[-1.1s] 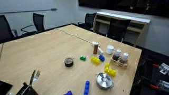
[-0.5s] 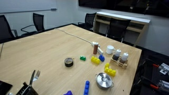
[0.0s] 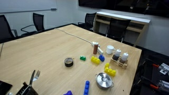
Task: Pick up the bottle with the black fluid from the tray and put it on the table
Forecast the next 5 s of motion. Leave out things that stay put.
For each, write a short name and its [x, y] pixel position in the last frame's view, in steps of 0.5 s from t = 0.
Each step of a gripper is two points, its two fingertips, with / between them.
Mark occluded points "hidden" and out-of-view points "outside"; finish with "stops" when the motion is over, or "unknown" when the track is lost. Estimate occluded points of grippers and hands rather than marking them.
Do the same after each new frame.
gripper: [132, 9]/[129, 12] [132, 9]/[129, 12] [132, 9]/[129, 12] [132, 9]/[129, 12] [132, 9]/[129, 12] [128, 11]/[126, 15] [119, 19]/[117, 22] [119, 19]/[117, 22] [121, 34]/[118, 37] [122, 38]/[119, 41] [121, 42]/[118, 45]

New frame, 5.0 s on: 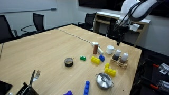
squeeze bottle with black fluid: [117, 55] [117, 55] [117, 55] [116, 55] [118, 51] [116, 45] [108, 47] [100, 56] [96, 63] [97, 65] [97, 65]
gripper: [121, 42]/[118, 45] [120, 48]/[117, 52] [120, 51]/[117, 54] [118, 51]/[116, 53] [119, 49]/[117, 51] [119, 39]/[117, 41] [108, 40]/[107, 43] [98, 49]/[99, 53] [95, 56]/[97, 60] [96, 58]/[98, 62] [96, 52]/[98, 58]

